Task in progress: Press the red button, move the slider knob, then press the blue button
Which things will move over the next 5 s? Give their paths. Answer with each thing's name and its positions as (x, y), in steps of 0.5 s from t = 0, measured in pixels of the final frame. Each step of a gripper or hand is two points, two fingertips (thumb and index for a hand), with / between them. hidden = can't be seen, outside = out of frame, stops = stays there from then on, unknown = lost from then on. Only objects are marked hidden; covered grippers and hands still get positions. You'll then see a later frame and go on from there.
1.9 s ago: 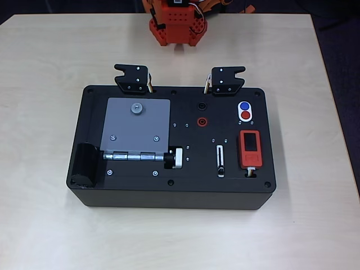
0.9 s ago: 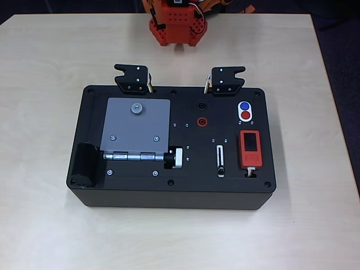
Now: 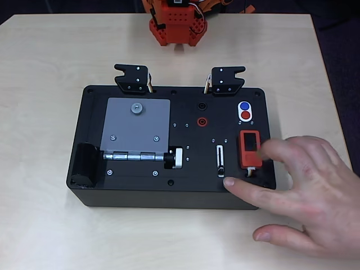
black slider knob: (221, 170) (220, 148) stops
human hand: (255, 236)/(225, 182) (233, 217)/(218, 152) outside outside outside outside outside outside outside outside outside
gripper: outside outside outside outside outside outside outside outside (245, 41)/(245, 41) (241, 73)/(236, 74) (253, 70)/(178, 89)

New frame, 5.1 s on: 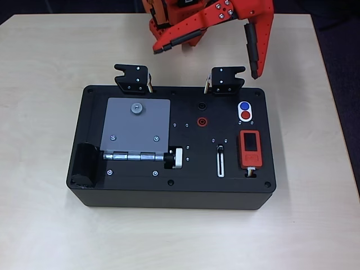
gripper: (252, 61)/(167, 84) (243, 63)/(153, 81) (248, 85)/(159, 100) (254, 89)/(167, 107) (251, 95)/(166, 111) (248, 96)/(165, 112) (247, 94)/(164, 109) (245, 96)/(162, 111) (245, 98)/(163, 113) (241, 107)/(157, 124) (234, 137)/(222, 139)

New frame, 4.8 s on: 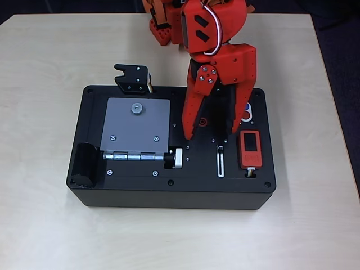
black slider knob: (220, 148) (220, 148) (220, 148) (220, 150) (221, 156) (221, 165) (221, 169) stops
gripper: (232, 135)/(200, 141) (234, 137)/(234, 137) (232, 137)/(232, 137) (222, 143)/(222, 143) (220, 152)/(220, 152) (222, 160)/(222, 160) (216, 169)/(215, 169) (214, 163)/(214, 163) (231, 132)/(204, 136) (258, 86)/(169, 95) (255, 85)/(167, 93)

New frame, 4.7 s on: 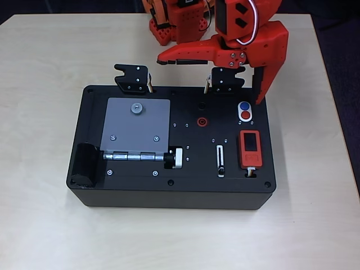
gripper: (256, 84)/(168, 94) (254, 83)/(167, 92) (252, 83)/(167, 91) (252, 83)/(168, 92) (249, 86)/(166, 95) (246, 88)/(163, 96) (247, 89)/(165, 98) (247, 90)/(165, 100) (251, 84)/(164, 103) (241, 77)/(229, 80) (219, 47)/(219, 47)

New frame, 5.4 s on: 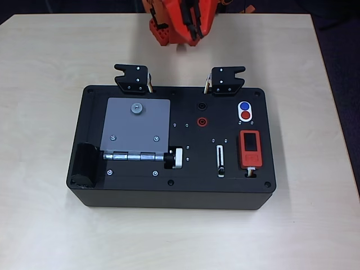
gripper: (199, 43)/(199, 43) (193, 10)/(193, 10) outside outside outside stops

